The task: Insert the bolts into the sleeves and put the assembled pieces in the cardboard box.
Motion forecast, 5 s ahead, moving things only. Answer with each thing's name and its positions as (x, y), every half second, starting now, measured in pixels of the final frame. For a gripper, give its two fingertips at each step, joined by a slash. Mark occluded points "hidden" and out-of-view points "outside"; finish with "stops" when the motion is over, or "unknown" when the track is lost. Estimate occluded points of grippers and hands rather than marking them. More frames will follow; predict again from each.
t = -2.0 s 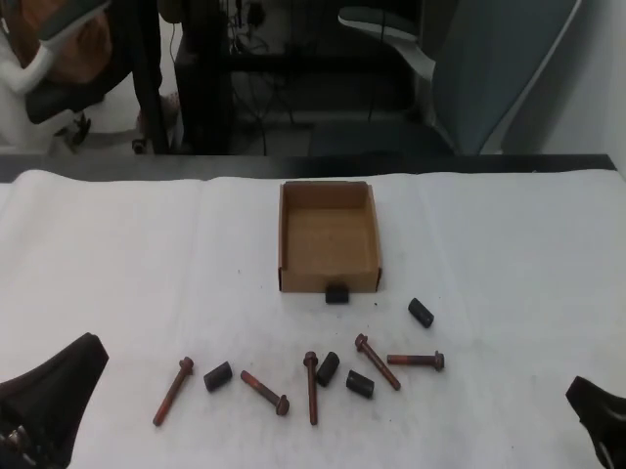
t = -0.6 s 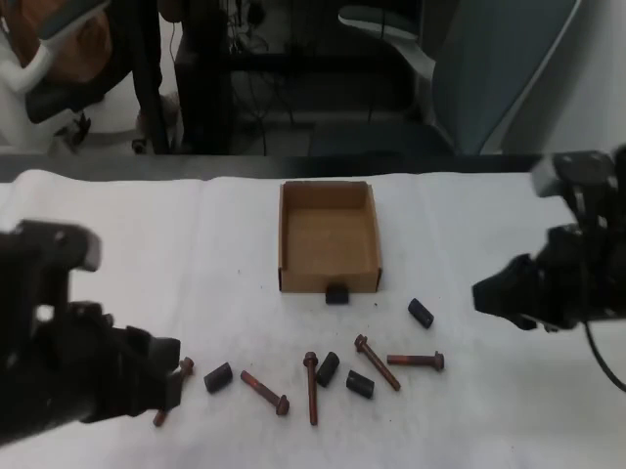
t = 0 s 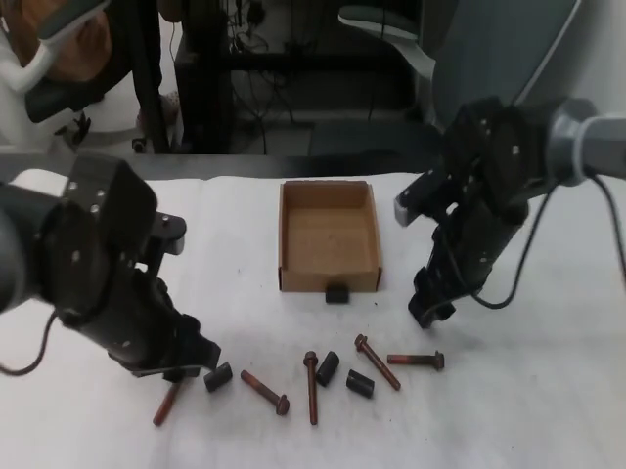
rusty bolt: (173, 391) (173, 391) (173, 391) (173, 390) (179, 372) (218, 286) (278, 163) (330, 275) (340, 307) (346, 325) (349, 328)
black sleeve: (421, 313) hidden (421, 317) (421, 317) (422, 314) (414, 302) (399, 283) (370, 361) (362, 378) (372, 380) (365, 364)
left gripper: (173, 377)/(193, 371) (175, 384)/(193, 380) (175, 395)/(193, 393) (173, 388)/(189, 392) (174, 365)/(188, 368) (203, 274)/(223, 281) (248, 141)/(279, 157) (311, 250)/(339, 271) (321, 279)/(349, 300) (325, 294)/(353, 315) (326, 295)/(354, 316)
right gripper: (414, 305)/(425, 323) (412, 300)/(424, 333) (411, 308)/(422, 332) (412, 315)/(422, 329) (414, 312)/(422, 326) (408, 298)/(409, 317) (398, 278)/(386, 305) (372, 355)/(350, 379) (370, 373)/(349, 398) (380, 374)/(358, 399) (372, 357)/(352, 384)

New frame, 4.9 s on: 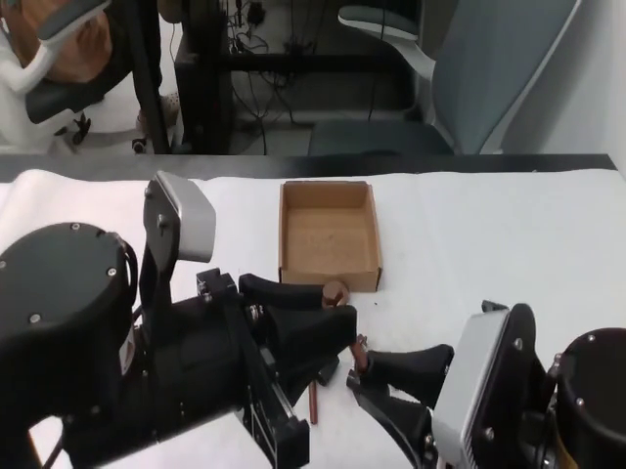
rusty bolt: (347, 327) (354, 329) (392, 291) (381, 219) (348, 221) (360, 237) stops
black sleeve: (367, 369) (359, 341) (390, 286) hidden hidden hidden (358, 234) stops
black sleeve: hidden hidden hidden hidden hidden hidden hidden hidden (76, 106) (29, 82) (29, 82)
left gripper: (325, 294)/(353, 315) (330, 300)/(358, 322) (295, 314)/(336, 373) (230, 389)/(268, 384) (198, 426)/(236, 401) (202, 417)/(237, 397) (207, 398)/(225, 387) (147, 261)/(162, 267) (87, 123)/(98, 148) (39, 102)/(53, 125) (39, 102)/(53, 125)
right gripper: (373, 362)/(353, 388) (368, 333)/(347, 366) (394, 278)/(376, 301) (380, 199)/(367, 217) (348, 202)/(337, 214) (365, 225)/(351, 234) (376, 216)/(336, 225) (382, 242)/(381, 273) (389, 269)/(425, 322) (397, 291)/(438, 367) (401, 327)/(440, 402)

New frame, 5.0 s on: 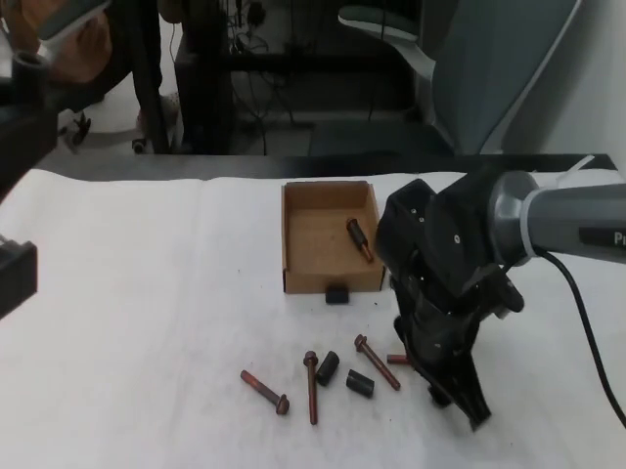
black sleeve: (29, 82) (30, 84) (29, 70) (28, 57) (26, 50) (67, 90) (198, 218) (338, 356) hidden hidden hidden
rusty bolt: (416, 361) (416, 361) (416, 361) (415, 361) (417, 368) (422, 321) (413, 192) (386, 112) (376, 166) (366, 220) (359, 228)
left gripper: (39, 102)/(53, 125) (40, 104)/(54, 127) (41, 90)/(55, 114) (40, 78)/(55, 102) (39, 71)/(54, 95) (76, 107)/(91, 130) (199, 226)/(214, 251) (335, 355)/(349, 381) (338, 329)/(353, 351) (341, 303)/(357, 321) (347, 315)/(364, 336)
right gripper: (401, 327)/(440, 402) (407, 308)/(443, 384) (417, 304)/(445, 381) (419, 312)/(441, 381) (417, 343)/(431, 384) (424, 306)/(425, 323) (417, 170)/(408, 184) (391, 87)/(376, 102) (381, 138)/(365, 151) (372, 190)/(353, 200) (366, 197)/(347, 208)

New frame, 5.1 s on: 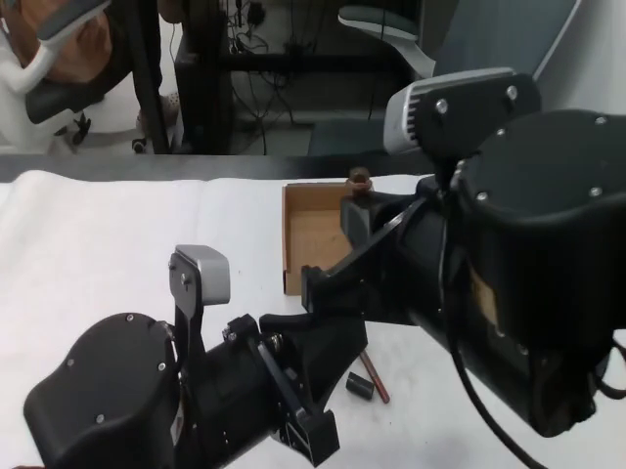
black sleeve: hidden hidden hidden hidden hidden hidden hidden (321, 213) (349, 235) stops
rusty bolt: (358, 230) (347, 248) (346, 256) (347, 269) (347, 300) (345, 318) (333, 271) (322, 224) (351, 243) stops
left gripper: (348, 318)/(365, 339) (349, 335)/(366, 355) (346, 341)/(363, 362) (346, 336)/(363, 358) (344, 329)/(360, 351) (338, 297)/(352, 320) (331, 243)/(340, 269) (323, 189)/(328, 219) (352, 181)/(330, 208) (288, 180)/(272, 211) (240, 173)/(230, 208)
right gripper: (365, 198)/(345, 210) (353, 217)/(333, 229) (353, 224)/(332, 236) (354, 238)/(334, 250) (364, 245)/(331, 267) (376, 266)/(330, 301) (367, 327)/(337, 358) (358, 388)/(343, 415) (387, 391)/(391, 438) (369, 385)/(372, 430) (358, 373)/(360, 414)

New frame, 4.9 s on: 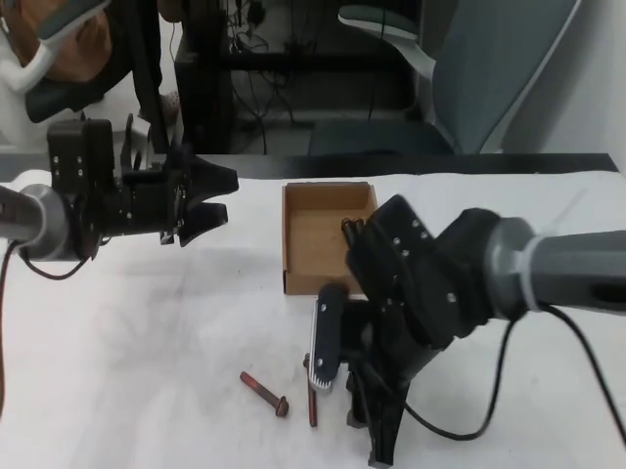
black sleeve: hidden hidden hidden (409, 287) (346, 376) (328, 396) (328, 396) (328, 396) (328, 396) hidden hidden
left gripper: (237, 180)/(226, 214) (252, 147)/(245, 184) (267, 115)/(264, 155) (282, 82)/(284, 125) (260, 159)/(269, 185) (240, 208)/(256, 260) (254, 145)/(261, 173) (198, 74)/(201, 92) (145, 24)/(157, 53) (138, 16)/(154, 51) (140, 11)/(155, 46)
right gripper: (355, 380)/(356, 423) (369, 343)/(374, 379) (382, 306)/(392, 336) (396, 270)/(410, 292) (430, 299)/(435, 318) (437, 306)/(423, 346) (399, 328)/(390, 368) (372, 352)/(377, 391) (347, 351)/(355, 383) (327, 384)/(335, 424) (327, 395)/(339, 438)

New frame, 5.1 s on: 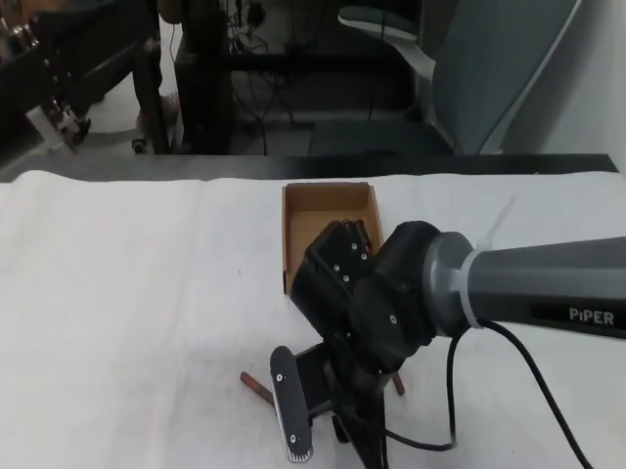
black sleeve: hidden hidden hidden (333, 320) (429, 221) (533, 202) (544, 240) (556, 243) (546, 280) (496, 334) (452, 336)
rusty bolt: (265, 393) (265, 393) (265, 393) (265, 393) (265, 393) (265, 393) (265, 393) (265, 393) (278, 382) (310, 275) (330, 137)
left gripper: (140, 10)/(155, 44) (140, 10)/(155, 44) (140, 10)/(155, 44) (173, 138)/(180, 154) (242, 267)/(253, 295) (250, 342)/(248, 387) (274, 385)/(255, 421) (278, 396)/(264, 425) (296, 385)/(285, 401) (318, 252)/(323, 269) (323, 103)/(346, 122)
right gripper: (328, 396)/(341, 439) (322, 393)/(336, 431) (323, 408)/(333, 430) (329, 316)/(336, 337) (426, 222)/(419, 248) (527, 204)/(515, 231) (536, 242)/(525, 268) (547, 245)/(537, 272) (540, 282)/(529, 308) (496, 333)/(482, 360) (457, 333)/(437, 362)

